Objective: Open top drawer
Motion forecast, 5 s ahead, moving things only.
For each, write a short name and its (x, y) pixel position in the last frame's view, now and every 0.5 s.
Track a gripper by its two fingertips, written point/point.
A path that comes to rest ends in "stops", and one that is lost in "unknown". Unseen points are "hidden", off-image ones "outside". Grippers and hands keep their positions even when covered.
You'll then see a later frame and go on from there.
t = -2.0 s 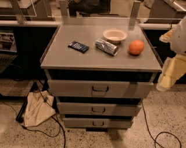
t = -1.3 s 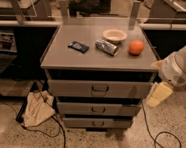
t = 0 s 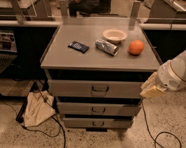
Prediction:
robot gripper with yellow fingers: (141, 95)/(142, 88) (139, 93)/(140, 90) (136, 96)/(136, 93) (132, 100)/(132, 96) (128, 103)/(128, 100) (125, 102)/(125, 98) (121, 94)/(121, 90) (121, 91)/(120, 88) (122, 87)/(122, 84) (124, 83)/(124, 80) (124, 80)/(124, 77)

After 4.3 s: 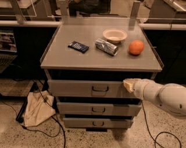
gray top drawer: (100, 86) (100, 86) (100, 86) (100, 86) (100, 86) (100, 87) (101, 88) (100, 90) (100, 94) (100, 95) (100, 96)
robot gripper with yellow fingers: (124, 84)/(124, 81) (124, 81)/(124, 78) (125, 81)/(124, 77) (126, 82)/(126, 78) (126, 82)/(125, 78) (126, 82)/(126, 78) (128, 84)/(128, 80) (130, 85)/(129, 81) (135, 88)/(134, 85) (135, 91)/(135, 88) (136, 94)/(135, 90)

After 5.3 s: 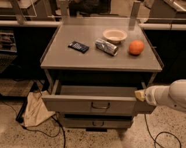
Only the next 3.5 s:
gray top drawer: (100, 97) (100, 100) (100, 104) stops
robot gripper with yellow fingers: (136, 96)/(135, 92) (140, 100)/(139, 97) (145, 107)/(144, 103) (144, 105)/(143, 101) (143, 102)/(143, 99) (144, 100)/(143, 97) (140, 101)/(145, 97) (134, 103)/(148, 98)

